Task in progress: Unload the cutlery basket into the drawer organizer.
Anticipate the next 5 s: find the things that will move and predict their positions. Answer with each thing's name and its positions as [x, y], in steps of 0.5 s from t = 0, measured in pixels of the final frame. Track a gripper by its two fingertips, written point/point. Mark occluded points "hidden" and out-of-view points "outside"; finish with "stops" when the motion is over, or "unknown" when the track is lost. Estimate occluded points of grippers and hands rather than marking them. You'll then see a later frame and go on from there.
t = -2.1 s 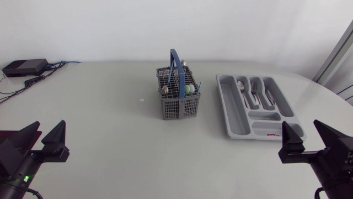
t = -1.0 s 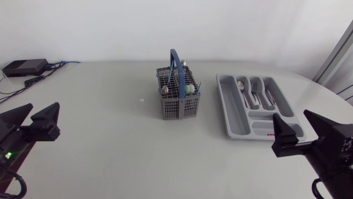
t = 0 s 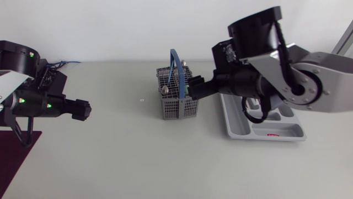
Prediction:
gray cutlery basket with blue handle: [179, 91] [179, 91] [177, 92] [177, 104] [176, 117] [176, 124] [176, 124] [173, 121] [170, 119] [166, 118] [164, 117]
blue straw: [169, 78] [169, 78] [169, 79] [168, 94] [168, 108] [168, 117] [168, 117] [167, 115] [165, 114] [164, 112] [163, 112]
small metal spoon: [167, 98] [167, 98] [171, 101] [174, 117] [177, 134] [179, 144] [179, 144] [180, 139] [181, 135] [182, 131] [183, 128]
blue straw: hidden [196, 97] hidden hidden hidden [208, 130] [208, 130] [205, 123] [202, 117] [199, 111] [197, 107]
robot's left gripper: [71, 109]/[96, 115] [75, 107]/[98, 115] [73, 106]/[96, 114] [71, 105]/[94, 115] [81, 105]/[102, 117] [124, 102]/[134, 109] [140, 109]/[144, 111] [141, 110]/[144, 112] [132, 114]/[136, 117] [116, 94]/[120, 98] [169, 109]/[177, 121]
robot's right gripper: [189, 86]/[215, 77] [170, 81]/[188, 76] [181, 82]/[185, 81] [186, 112]/[190, 110] [189, 97]/[214, 81] [230, 138]/[235, 132] [211, 143]/[212, 143] [205, 128]/[205, 128] [199, 114]/[200, 114] [221, 109]/[236, 100] [229, 130]/[247, 117]

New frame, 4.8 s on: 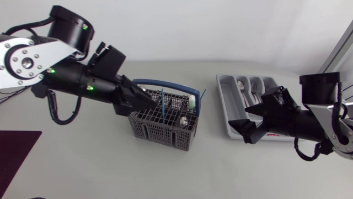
blue straw: [163, 112] hidden [163, 112] [164, 111] [163, 108] [164, 104] [169, 91] [175, 83] [186, 94] [198, 105] [195, 110]
robot's left gripper: [150, 103]/[157, 112] [168, 110]/[178, 122] [156, 95]/[170, 104] [163, 107]/[171, 112] [165, 109]/[167, 111] [164, 99]/[166, 101] [157, 82]/[159, 84] [181, 85]/[183, 86] [199, 102]/[201, 103] [201, 102]/[203, 104] [197, 99]/[202, 102]
robot's right gripper: [227, 123]/[245, 110] [231, 136]/[249, 121] [232, 140]/[250, 125] [232, 141]/[250, 125] [232, 143]/[249, 127] [229, 145]/[246, 129] [225, 147]/[242, 127] [219, 142]/[234, 116] [201, 135]/[214, 113] [195, 125]/[202, 115] [195, 123]/[196, 121]

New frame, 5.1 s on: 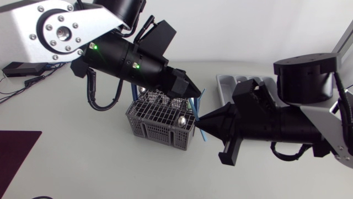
blue straw: [194, 112] [207, 122] [222, 114] [237, 105] [239, 105] [233, 111] stops
robot's left gripper: [194, 98]/[202, 102] [162, 52]/[178, 53] [141, 52]/[157, 55] [157, 105]/[168, 121] [166, 121]/[175, 141] [171, 131]/[179, 149] [176, 118]/[187, 134] [178, 113]/[189, 127] [179, 121]/[188, 131] [183, 128]/[186, 131] [183, 124]/[185, 126]
robot's right gripper: [194, 125]/[195, 123] [212, 137]/[213, 136] [246, 123]/[247, 122] [247, 110]/[247, 110] [235, 109]/[236, 110] [228, 109]/[241, 109] [232, 103]/[252, 104] [235, 109]/[256, 110] [236, 111]/[257, 110] stops

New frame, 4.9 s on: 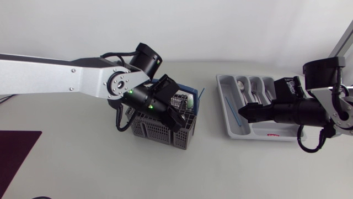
small metal spoon: [181, 126] [181, 117] [179, 111] [181, 111] [193, 129] [200, 142] [201, 143] [200, 147] [222, 142] [256, 126] [274, 122]
robot's left gripper: [183, 127]/[185, 128] [184, 119]/[186, 121] [179, 111]/[181, 113] [180, 109]/[182, 110] [198, 137]/[200, 140] [202, 145]/[203, 147] [203, 146]/[204, 148] [199, 143]/[202, 148] [170, 103]/[184, 116] [138, 106]/[153, 119] [131, 110]/[145, 124]
robot's right gripper: [237, 112]/[258, 111] [233, 113]/[253, 109] [222, 130]/[240, 112] [215, 145]/[228, 117] [202, 159]/[211, 128] [198, 153]/[203, 132] [195, 152]/[197, 144] [196, 150]/[196, 149] [218, 147]/[218, 147] [254, 130]/[254, 130] [273, 124]/[273, 124]

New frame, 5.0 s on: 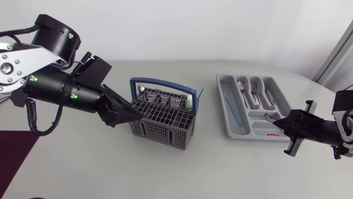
gray cutlery basket with blue handle: [161, 116] [161, 116] [161, 116] [161, 116] [161, 116] [160, 116] [163, 117] [168, 118] stops
small metal spoon: [274, 122] [274, 122] [268, 134] [268, 134] [268, 134] [268, 134] [268, 134] [268, 134] [268, 134] hidden hidden
blue straw: [195, 106] [195, 106] [195, 106] [195, 106] [195, 106] [194, 106] [193, 118] [188, 134] [178, 136] stops
robot's left gripper: [131, 110]/[145, 124] [126, 113]/[140, 127] [122, 117]/[137, 132] [116, 124]/[131, 139] [120, 123]/[136, 137] [122, 121]/[137, 134] [121, 116]/[136, 127] [132, 99]/[147, 108] [144, 90]/[159, 99] [120, 92]/[137, 102] [120, 105]/[136, 119]
robot's right gripper: [273, 124]/[273, 124] [273, 124]/[274, 124] [270, 132]/[276, 120] [249, 125]/[260, 107] [209, 104]/[221, 95] [196, 98]/[207, 94] [194, 109]/[205, 104] [193, 129]/[204, 120] [189, 138]/[201, 123] [189, 150]/[201, 123] [178, 147]/[187, 126]

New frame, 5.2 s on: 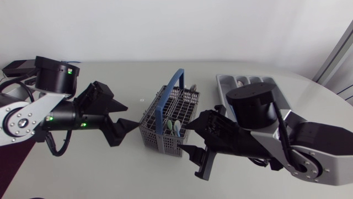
blue straw: [178, 136] [178, 136] [178, 136] [178, 136] [181, 128] [206, 101] [238, 94] [240, 104] [234, 115] stops
robot's left gripper: [127, 112]/[141, 132] [138, 133]/[146, 163] [138, 135]/[145, 165] [137, 135]/[144, 165] [136, 136]/[143, 166] [135, 136]/[142, 167] [134, 140]/[141, 171] [134, 140]/[141, 171] [135, 140]/[141, 171] [140, 140]/[147, 167] [141, 144]/[143, 150]
robot's right gripper: [177, 147]/[185, 128] [175, 141]/[180, 129] [173, 136]/[175, 132] [174, 133]/[175, 133] [174, 123]/[174, 122] [204, 93]/[204, 93] [243, 84]/[243, 84] [239, 95]/[239, 95] [234, 98]/[238, 97] [215, 84]/[227, 81] [201, 86]/[203, 86]

